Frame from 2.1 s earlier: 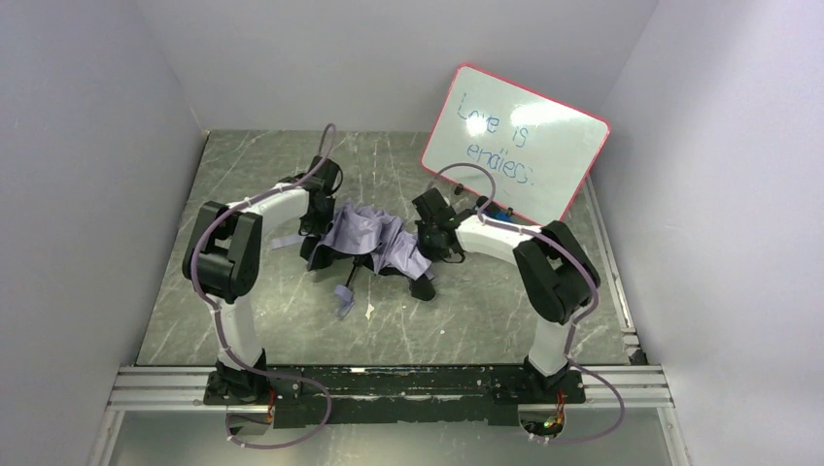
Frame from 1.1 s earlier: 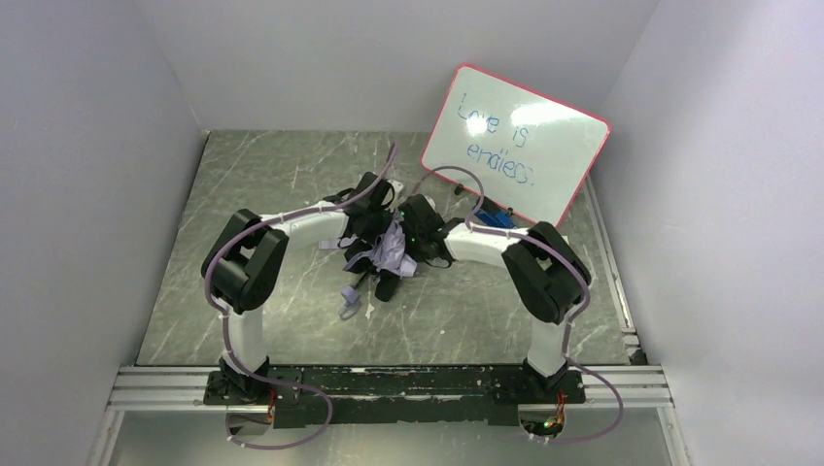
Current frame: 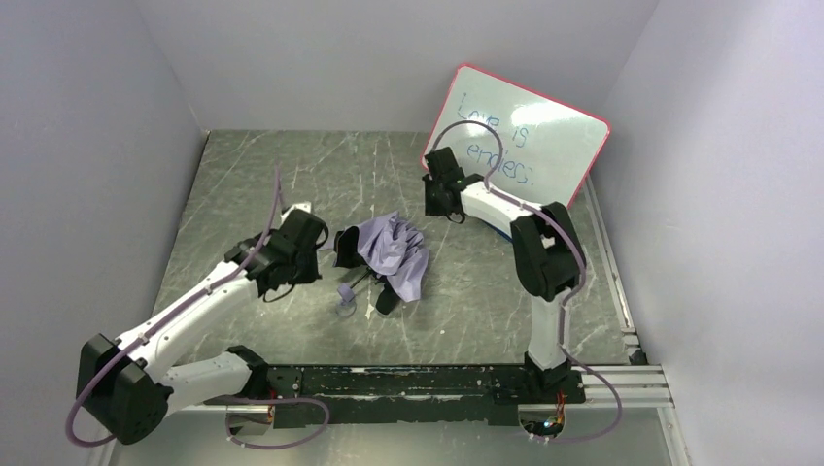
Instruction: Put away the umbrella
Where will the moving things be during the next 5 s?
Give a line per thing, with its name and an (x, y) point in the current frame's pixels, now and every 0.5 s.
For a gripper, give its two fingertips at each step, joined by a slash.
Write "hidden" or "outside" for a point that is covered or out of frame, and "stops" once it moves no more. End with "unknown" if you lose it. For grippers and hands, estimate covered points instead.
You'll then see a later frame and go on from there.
robot's left gripper: (312, 273)/(312, 273) (326, 310)/(326, 310) (348, 287)/(348, 287) (348, 268)/(348, 268) (322, 251)/(333, 250) (316, 228)/(334, 230) (327, 218)/(356, 228) (354, 199)/(379, 223) (367, 210)/(388, 241) (337, 213)/(367, 238) (321, 211)/(355, 230)
robot's right gripper: (428, 212)/(433, 212) (415, 222)/(418, 221) (406, 236)/(410, 235) (415, 261)/(419, 261) (434, 236)/(449, 235) (412, 236)/(436, 224) (409, 238)/(429, 215) (407, 269)/(416, 238) (406, 281)/(403, 248) (400, 294)/(395, 259) (397, 293)/(391, 260)

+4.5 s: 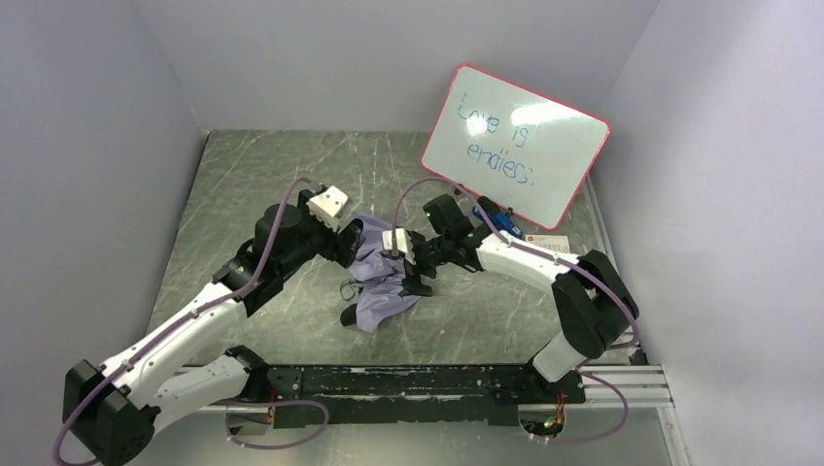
lavender and black folding umbrella: (384, 269) (382, 265) (381, 261) (388, 244) (408, 208) (417, 186) (407, 206) (395, 264) (395, 273) (395, 283) (396, 282)
robot's left gripper: (333, 213)/(364, 236) (321, 211)/(355, 230) (314, 211)/(349, 228) (297, 207)/(336, 219) (293, 206)/(333, 219) (307, 208)/(344, 226) (318, 209)/(351, 234) (324, 211)/(352, 240) (326, 216)/(354, 245) (314, 209)/(346, 235) (285, 199)/(325, 218)
robot's right gripper: (400, 294)/(395, 259) (396, 292)/(391, 259) (387, 273)/(387, 260) (394, 260)/(396, 248) (411, 188)/(418, 179) (416, 155)/(425, 147) (402, 160)/(408, 152) (392, 228)/(398, 222) (405, 233)/(430, 212) (385, 244)/(406, 212) (390, 299)/(402, 266)

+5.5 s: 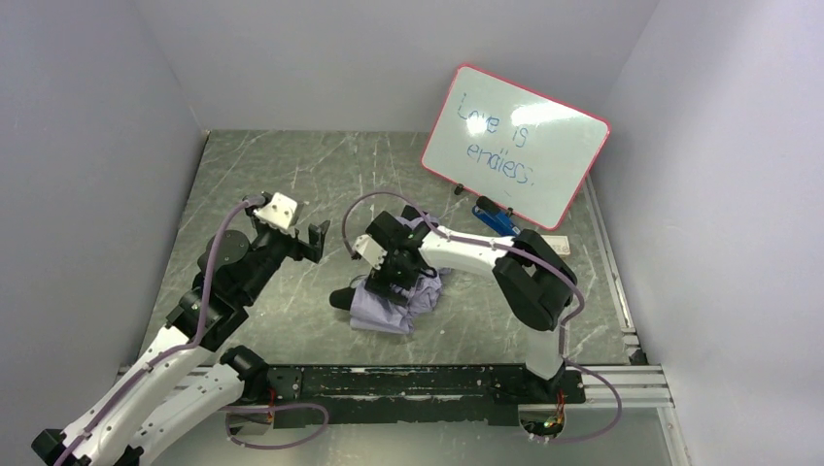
lavender and black folding umbrella: (398, 278) (402, 273) (408, 254) (413, 243) (410, 249) (400, 265) (399, 266) (400, 263) (401, 258) (409, 235) (413, 197)
robot's left gripper: (288, 199)/(327, 219) (291, 200)/(329, 219) (292, 200)/(330, 220) (301, 206)/(336, 230) stops
robot's right gripper: (397, 304)/(409, 275) (403, 288)/(409, 277) (409, 268)/(416, 260) (417, 200)/(417, 200) (404, 244)/(424, 223) (400, 251)/(422, 225) (395, 283)/(412, 256) (397, 285)/(415, 259) (407, 265)/(409, 262) (419, 246)/(425, 241) (412, 192)/(419, 187)

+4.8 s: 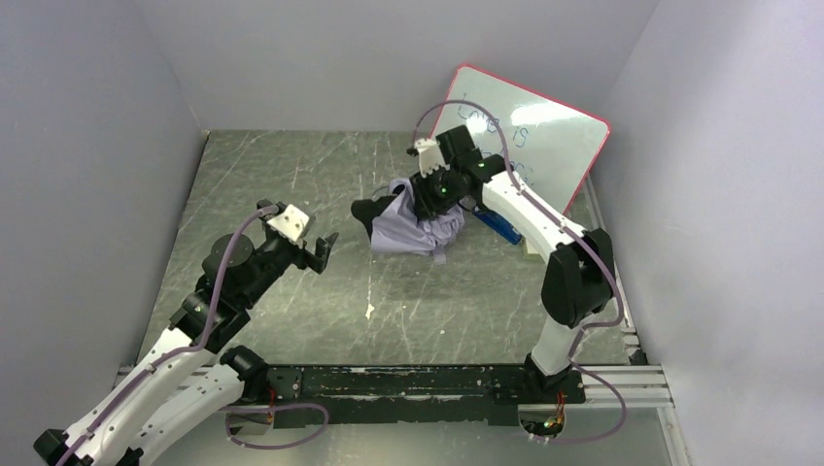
lavender and black folding umbrella: (415, 218) (412, 177) (415, 182) (420, 191) (421, 197) (419, 193) (422, 177) (423, 176) (398, 209) (397, 257) (394, 257)
robot's left gripper: (301, 206)/(336, 231) (309, 214)/(342, 243) (341, 221)/(365, 257) (362, 212)/(382, 249) (384, 213)/(396, 240) (388, 234)/(388, 234) (367, 264)/(367, 264) (361, 294)/(361, 294) (374, 322)/(374, 322) (367, 341)/(367, 341) (371, 358)/(371, 358)
robot's right gripper: (417, 216)/(424, 211) (419, 176)/(426, 171) (421, 182)/(424, 174) (426, 195)/(426, 185) (428, 202)/(428, 191) (429, 195)/(431, 184) (438, 166)/(445, 158) (440, 162)/(448, 157) (402, 189)/(410, 182) (401, 246)/(406, 237) (382, 216)/(387, 207)

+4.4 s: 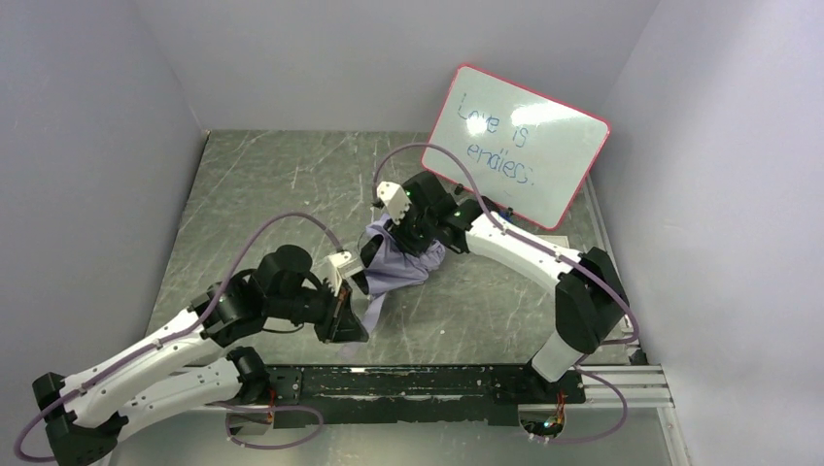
robot's left gripper: (368, 336)/(368, 336) (370, 357)/(370, 357) (367, 375)/(367, 375) (360, 382)/(365, 383) (350, 288)/(355, 292) (326, 251)/(335, 255) (336, 239)/(354, 246) (340, 212)/(354, 216) (327, 195)/(352, 203) (306, 168)/(340, 171) (296, 164)/(328, 163)
robot's right gripper: (402, 245)/(407, 237) (383, 216)/(389, 207) (388, 241)/(392, 231) (391, 252)/(394, 243) (390, 256)/(393, 247) (382, 270)/(393, 236) (390, 245)/(413, 213) (397, 236)/(421, 215) (401, 229)/(429, 212) (423, 185)/(459, 181) (425, 188)/(459, 193)

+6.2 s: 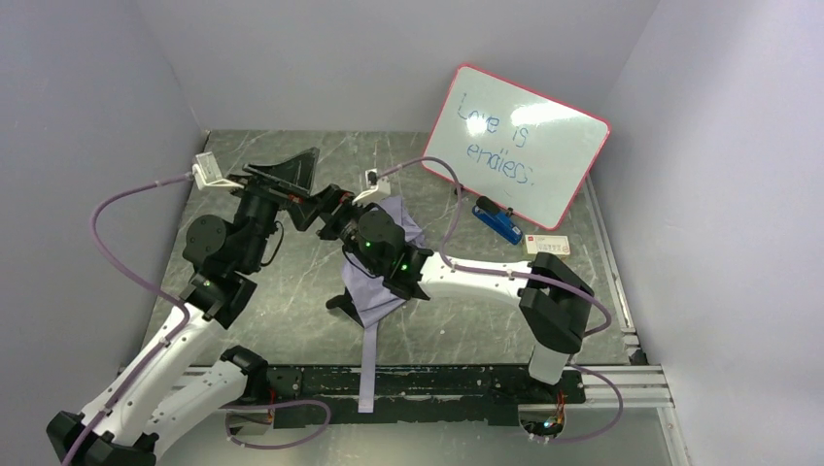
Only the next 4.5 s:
robot's left gripper: (295, 156)/(313, 147) (283, 155)/(304, 146) (297, 133)/(322, 119) (290, 137)/(314, 122) (302, 120)/(331, 107) (244, 109)/(281, 103) (206, 127)/(230, 120) (195, 91)/(229, 95) (289, 138)/(314, 154) (325, 201)/(344, 220)
robot's right gripper: (285, 199)/(314, 205) (281, 206)/(303, 213) (292, 183)/(309, 195) (283, 180)/(300, 193) (313, 195)/(334, 209) (384, 168)/(419, 170) (384, 227)/(409, 209) (387, 232)/(411, 213) (386, 263)/(403, 241) (389, 280)/(401, 252)

